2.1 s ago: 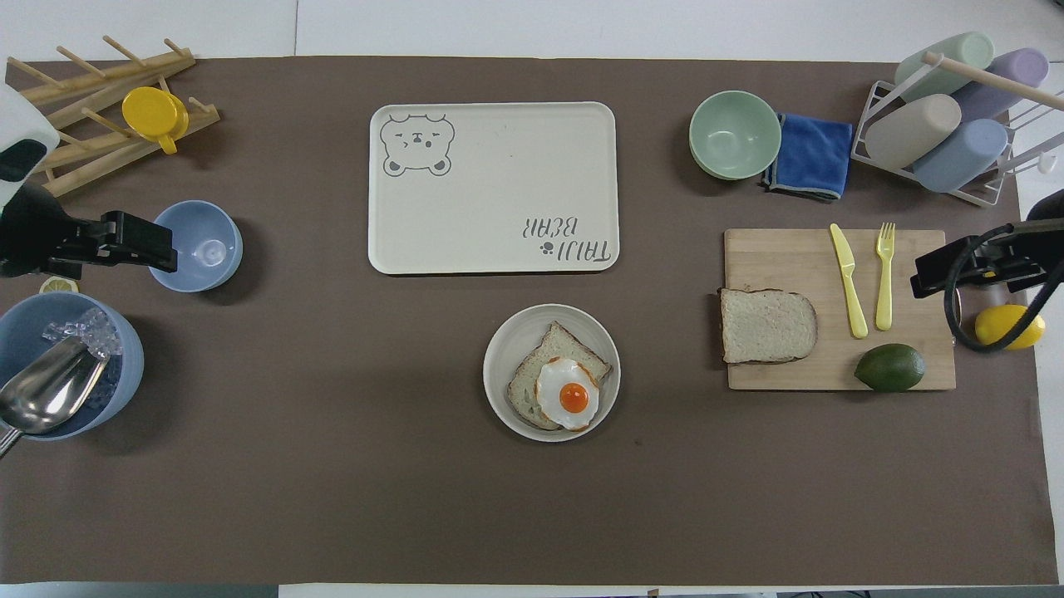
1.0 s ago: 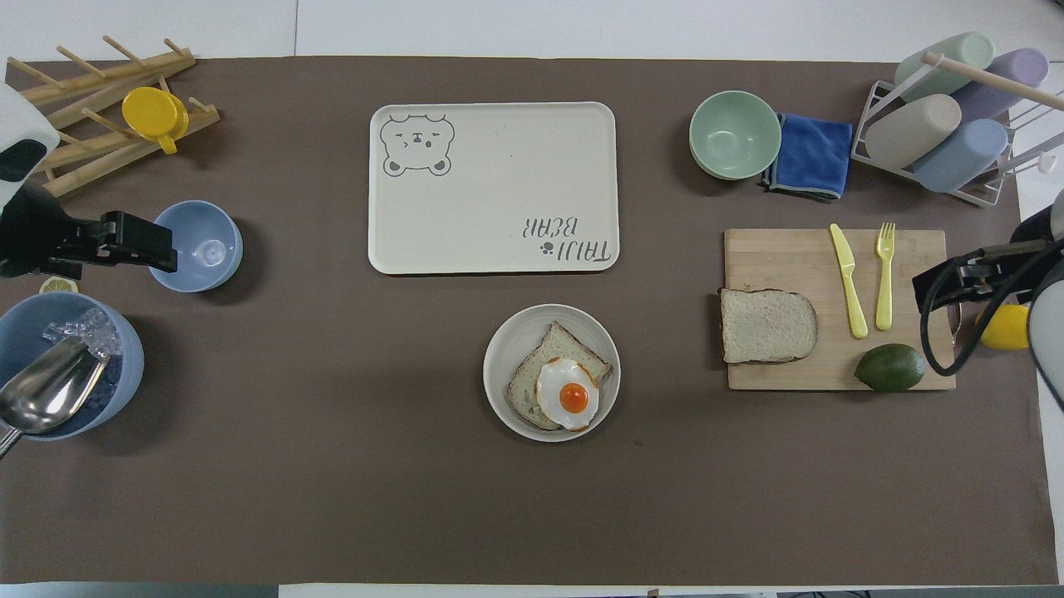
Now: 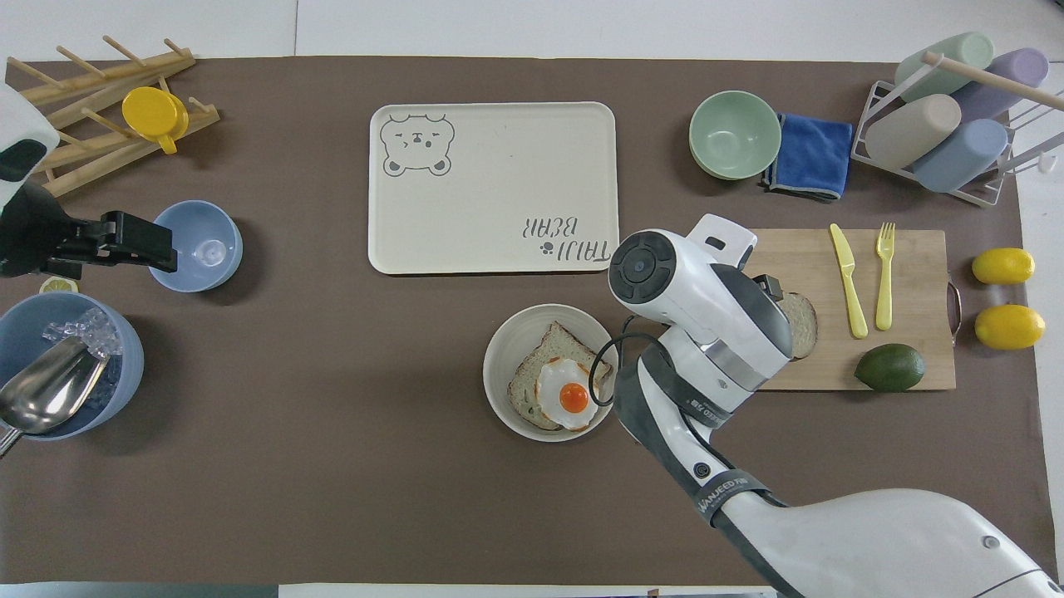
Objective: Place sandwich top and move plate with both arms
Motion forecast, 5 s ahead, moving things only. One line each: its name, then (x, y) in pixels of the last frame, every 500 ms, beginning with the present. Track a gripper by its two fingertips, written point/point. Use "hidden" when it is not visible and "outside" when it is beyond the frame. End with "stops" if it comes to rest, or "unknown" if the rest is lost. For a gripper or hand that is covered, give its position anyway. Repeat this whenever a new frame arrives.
plain bread slice: (768, 326) (768, 326) (768, 326) (768, 326) (747, 335) (715, 349) (644, 375) (583, 365) (562, 365) (559, 370) (553, 371)
robot's right gripper: (759, 299)/(698, 316) (741, 293)/(685, 311) (752, 305)/(696, 325) (755, 317)/(706, 334) (736, 331)/(728, 334) (699, 346)/(694, 348) (610, 395)/(606, 397) (551, 373)/(547, 374) (546, 374)/(541, 376) (536, 381)/(531, 382) (533, 377)/(517, 379)

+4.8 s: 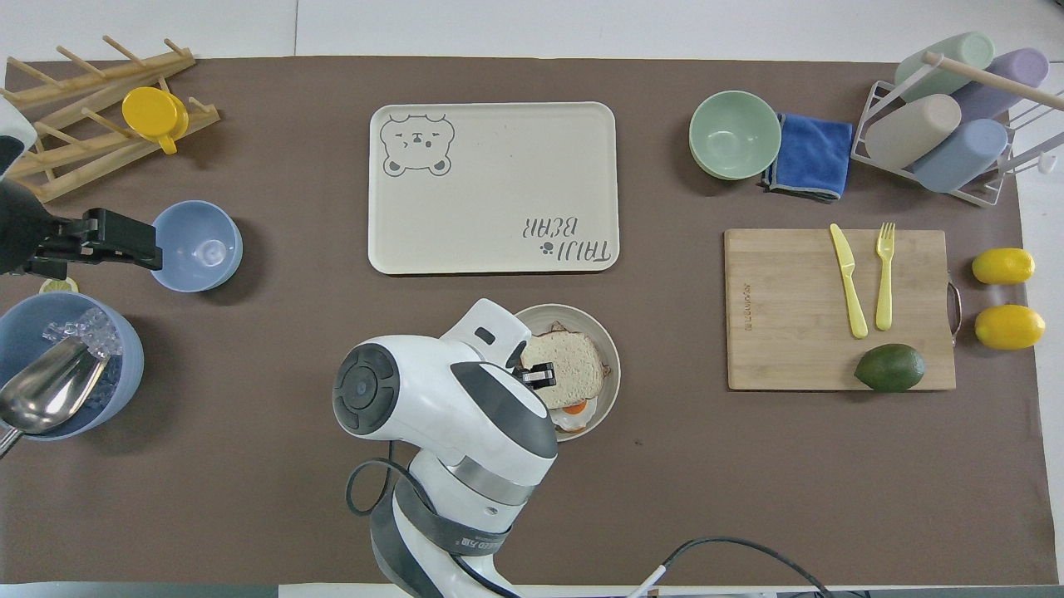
robot's left gripper: (152, 257)/(60, 267) (145, 252)/(53, 264) (154, 246)/(64, 257) (326, 284)/(250, 291) (441, 333)/(379, 334) (472, 348)/(414, 348) (482, 354)/(428, 353) (489, 360)/(436, 358) (492, 364)/(441, 362) (496, 365)/(454, 365) (501, 371)/(480, 370)
robot's right gripper: (532, 380)/(526, 381) (535, 372)/(485, 377) (660, 311)/(585, 313) (828, 271)/(742, 269) (952, 298)/(859, 290) (964, 313)/(872, 303) (973, 302)/(882, 290) (997, 297)/(906, 289) stops

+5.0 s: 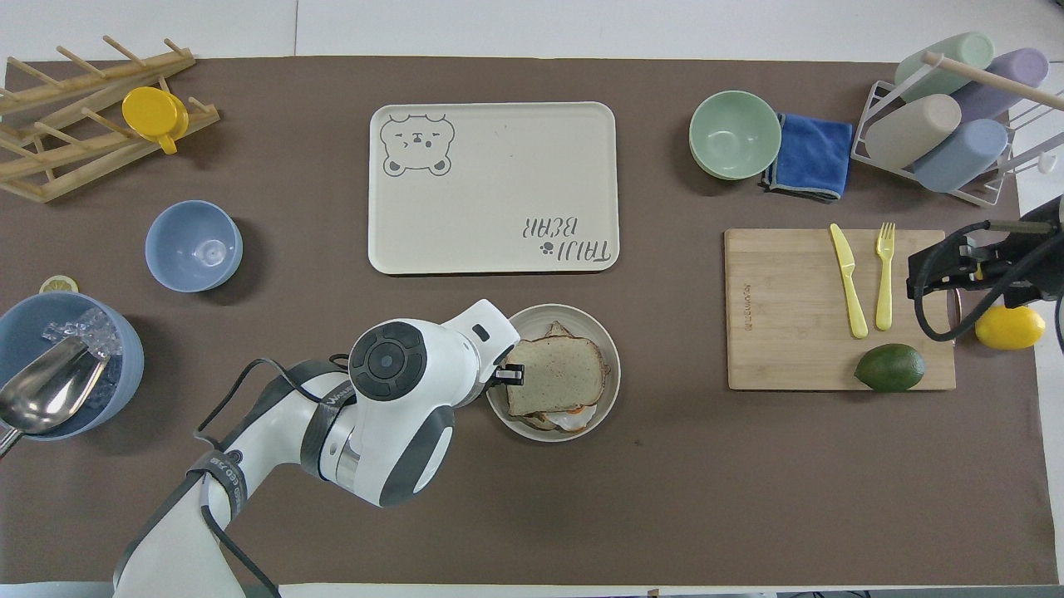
plain bread slice: (554, 375) (554, 375) (549, 371) (538, 351) (522, 297) (509, 209) (480, 167) (470, 157) stops
round white plate: (552, 372) (553, 372) (549, 368) (535, 350) (519, 300) (509, 216) (481, 171) (471, 160) stops
bread slice with fried egg: (559, 379) (560, 380) (555, 376) (541, 357) (527, 307) (518, 221) (489, 176) (479, 165) stops
robot's left gripper: (501, 371)/(480, 371) (493, 370)/(486, 369) (491, 366)/(488, 366) (473, 348)/(469, 348) (452, 303)/(448, 303) (440, 225)/(437, 226) (419, 184)/(416, 185) (412, 180)/(409, 181) (411, 181)/(403, 185) (396, 160)/(346, 179) (267, 158)/(195, 174)

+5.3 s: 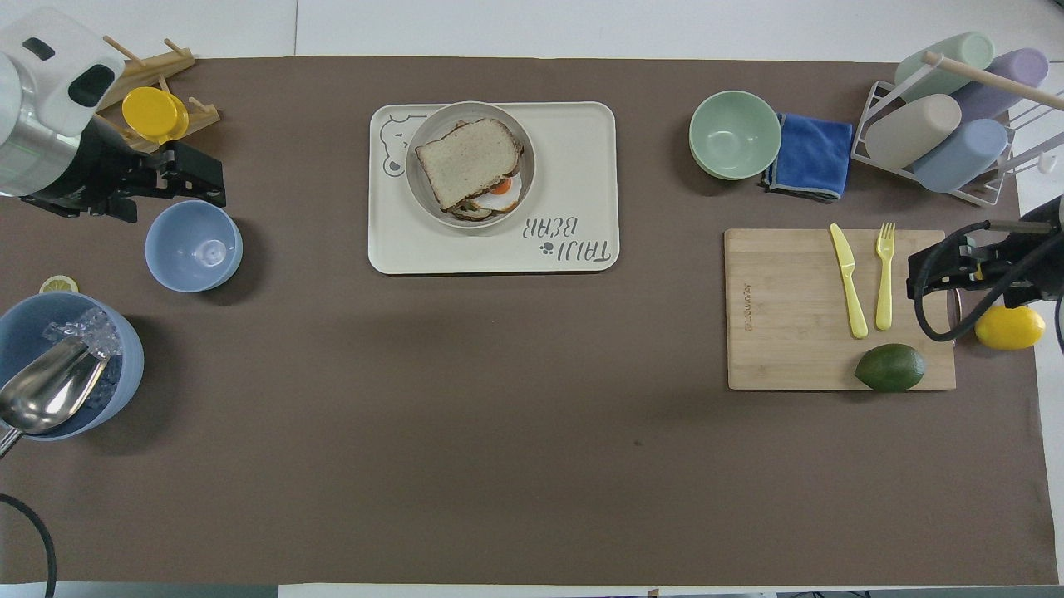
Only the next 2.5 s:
robot's left gripper: (213, 198)/(129, 212) (165, 275)/(73, 288) (177, 263)/(84, 272) (171, 283)/(78, 286) stops

